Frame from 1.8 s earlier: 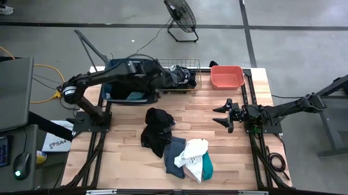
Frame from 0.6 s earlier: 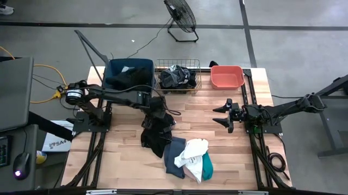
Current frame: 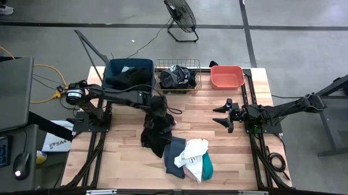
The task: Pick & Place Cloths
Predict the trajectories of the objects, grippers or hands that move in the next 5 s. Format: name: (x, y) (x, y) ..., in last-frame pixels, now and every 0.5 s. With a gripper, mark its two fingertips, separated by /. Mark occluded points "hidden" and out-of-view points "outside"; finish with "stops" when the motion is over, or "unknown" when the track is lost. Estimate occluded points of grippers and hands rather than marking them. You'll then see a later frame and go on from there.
black garment: (157, 132) (162, 113) (166, 94) (169, 76) (170, 62) (171, 58) (174, 64) (175, 71) (176, 72) (175, 74) (176, 76)
robot's left gripper: (160, 116)/(160, 117) (165, 107)/(165, 107) (165, 85)/(165, 85) (165, 69)/(165, 69) (163, 47)/(163, 47) (166, 37)/(166, 37) (176, 46)/(176, 46) (180, 60)/(180, 60) (173, 70)/(173, 70) (172, 78)/(172, 78) (173, 83)/(173, 83)

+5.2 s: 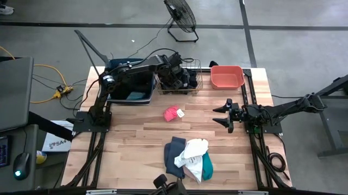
robot's left gripper: (174, 83)/(174, 83) (175, 84)/(177, 87) (173, 81)/(176, 85) (170, 74)/(173, 79) (175, 71)/(176, 71) (180, 75)/(180, 75) (183, 74)/(183, 74) (176, 74)/(177, 77) (175, 87)/(177, 92) (180, 107)/(180, 113) (178, 131)/(176, 136)

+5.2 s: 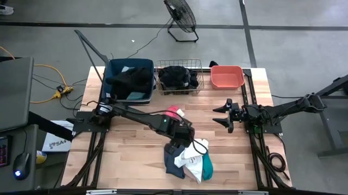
white garment: (192, 157) (192, 157) (192, 157) (192, 157) (192, 157) (192, 155) (189, 135) (186, 109) (184, 85) (183, 74) (184, 73)
robot's left gripper: (185, 138)/(182, 143) (195, 140)/(193, 146) (192, 137)/(194, 146) (189, 142)/(192, 149) (189, 146)/(191, 151) (191, 146)/(191, 146) (183, 125)/(183, 125) (178, 97)/(178, 97) (176, 72)/(176, 72) (177, 52)/(177, 52) (177, 57)/(177, 57)

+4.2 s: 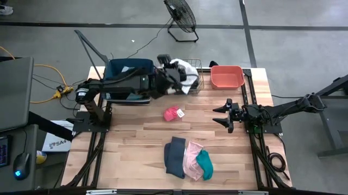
robot's left gripper: (177, 62)/(177, 62) (178, 53)/(178, 53) (178, 62)/(178, 62) (176, 75)/(176, 75) (173, 76)/(174, 77) (170, 76)/(174, 83) (179, 70)/(181, 72) (180, 67)/(180, 67) (179, 78)/(179, 78) (178, 80)/(178, 80) (176, 79)/(178, 81)

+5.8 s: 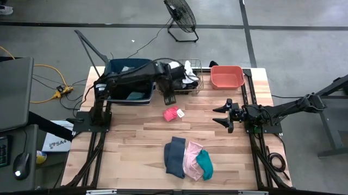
bright pink cloth with tag: (172, 114) (172, 114) (172, 114) (172, 114) (172, 114) (173, 114) (174, 115) (183, 115) (190, 116) stops
robot's left gripper: (169, 92)/(170, 96) (165, 108)/(166, 112) (164, 113)/(166, 116) (166, 112)/(168, 116) (164, 112)/(169, 120) (166, 115)/(169, 120) (167, 118)/(168, 118) (177, 119)/(177, 120) (185, 117)/(186, 118) stops
robot's right gripper: (213, 119)/(213, 111) (213, 119)/(213, 111) (213, 119)/(213, 111) (213, 119)/(213, 111) (213, 119)/(213, 111) (213, 119)/(213, 111) (213, 119)/(213, 111) (213, 119)/(213, 111) (213, 117)/(213, 109) (214, 117)/(213, 109) (205, 120)/(205, 110)

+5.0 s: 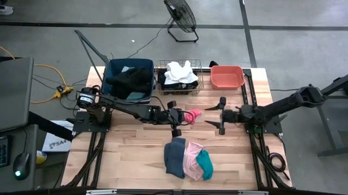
bright pink cloth with tag: (191, 116) (191, 117) (191, 118) (190, 119) (204, 99) (217, 80) (221, 77) stops
robot's left gripper: (186, 118)/(186, 119) (185, 121)/(185, 121) (185, 121)/(185, 122) (185, 119)/(186, 122) (178, 108)/(180, 120) (175, 107)/(178, 118) stops
robot's right gripper: (205, 120)/(205, 110) (193, 126)/(192, 116) (191, 124)/(191, 117) (191, 120)/(191, 119) (198, 103)/(198, 103) (220, 77)/(220, 77) (225, 72)/(225, 72) (221, 74)/(222, 74) (222, 75)/(225, 73) (220, 74)/(228, 71) (205, 97)/(209, 92)

